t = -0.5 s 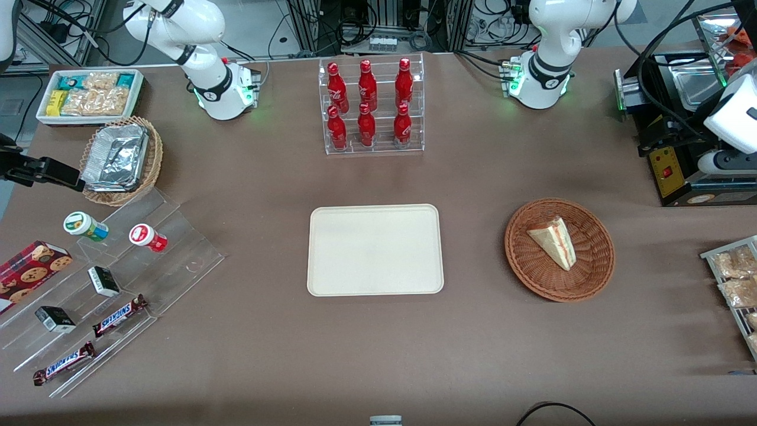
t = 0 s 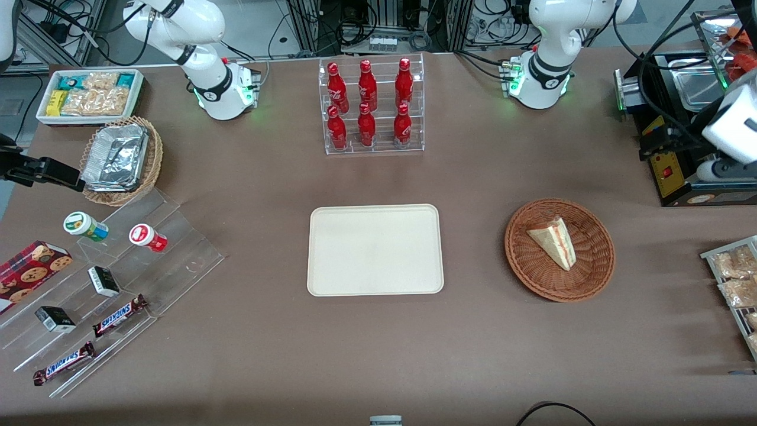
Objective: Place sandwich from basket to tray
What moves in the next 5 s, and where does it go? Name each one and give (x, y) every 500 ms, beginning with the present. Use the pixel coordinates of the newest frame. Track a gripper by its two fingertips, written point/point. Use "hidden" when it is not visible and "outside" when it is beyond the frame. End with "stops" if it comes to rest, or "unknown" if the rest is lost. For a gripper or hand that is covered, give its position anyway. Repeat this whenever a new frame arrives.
triangular sandwich: (554, 241) (554, 241) (554, 241) (554, 241) (554, 241) (556, 242) (558, 237) (521, 220) (422, 226) (385, 240) (374, 245)
gripper: (642, 156)/(692, 154) (616, 209)/(657, 198) (576, 233)/(603, 215) (548, 233)/(573, 216) (542, 241)/(565, 224) (545, 239)/(557, 231) (558, 226)/(567, 221) (514, 201)/(525, 197) (412, 198)/(424, 196) (376, 221)/(387, 221) (367, 227)/(377, 228)

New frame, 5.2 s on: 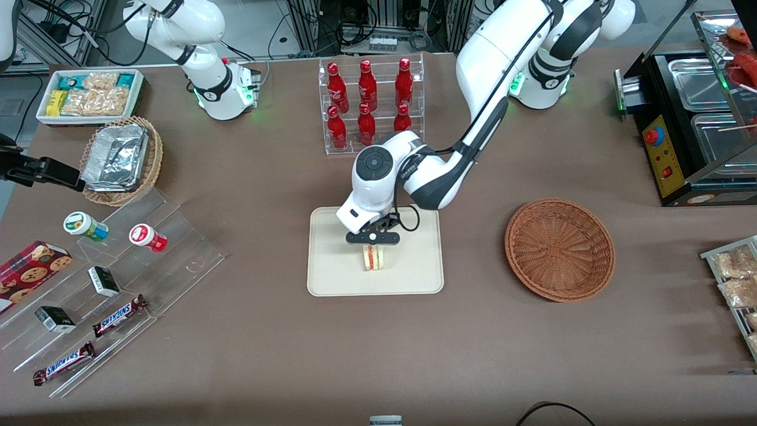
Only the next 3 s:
gripper: (368, 231)/(378, 231) (364, 233)/(381, 232) (360, 232)/(393, 231) (400, 214)/(438, 205) (487, 197)/(530, 183) (582, 194)/(631, 186) (647, 189)/(698, 185)

